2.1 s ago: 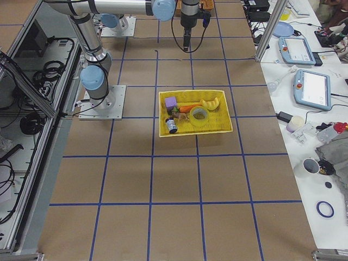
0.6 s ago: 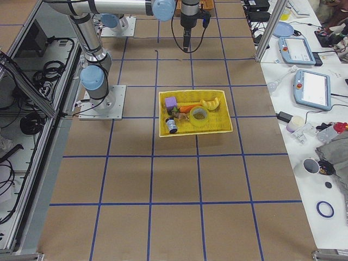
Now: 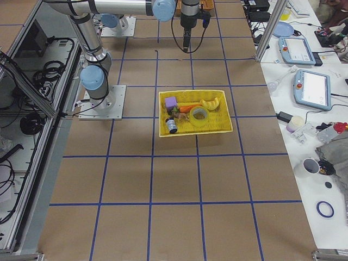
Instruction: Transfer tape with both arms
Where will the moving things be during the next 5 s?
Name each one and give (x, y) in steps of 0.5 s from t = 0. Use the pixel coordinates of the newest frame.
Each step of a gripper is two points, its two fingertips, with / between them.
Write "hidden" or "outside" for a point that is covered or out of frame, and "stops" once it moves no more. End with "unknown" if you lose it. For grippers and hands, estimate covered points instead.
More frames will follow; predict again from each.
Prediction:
yellow tape roll: (199, 116) (199, 116) (199, 116) (199, 116) (199, 116) (199, 116) (200, 115) (202, 106) (205, 90) (193, 73) (182, 56)
robot's right gripper: (187, 41)/(185, 52) (188, 42)/(186, 52) (197, 58)/(194, 69) (206, 87)/(202, 98) (206, 102)/(201, 112) (202, 105)/(197, 114) (201, 110)/(199, 113) (206, 105)/(205, 107) (208, 83)/(207, 85) (199, 59)/(198, 61) (187, 47)/(185, 49)

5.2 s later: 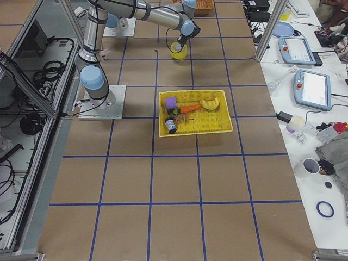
yellow tape roll: (179, 51) (179, 51) (178, 52) (178, 52) (178, 52) (178, 52) (180, 51) (181, 51) (188, 33) (192, 23) hidden
robot's left gripper: outside/(189, 2) outside/(188, 2) outside/(188, 4) (186, 13)/(186, 19) (180, 31)/(180, 38) (178, 38)/(179, 45) (179, 43)/(179, 49) (180, 47)/(180, 50) (187, 36)/(187, 37) (193, 10)/(193, 11) outside
robot's right gripper: (184, 46)/(182, 48) (183, 43)/(180, 45) (195, 38)/(188, 46) (203, 43)/(199, 52) (201, 48)/(200, 59) (200, 47)/(201, 58) (199, 46)/(199, 56) (195, 45)/(196, 55) (194, 42)/(195, 52) (194, 39)/(194, 50) (194, 39)/(194, 50)

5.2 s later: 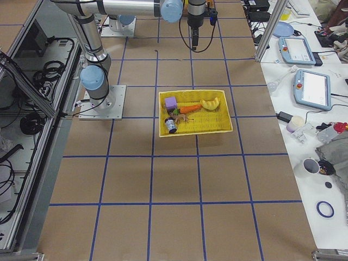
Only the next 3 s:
robot's left gripper: outside (189, 1)/(188, 3) outside outside outside outside outside

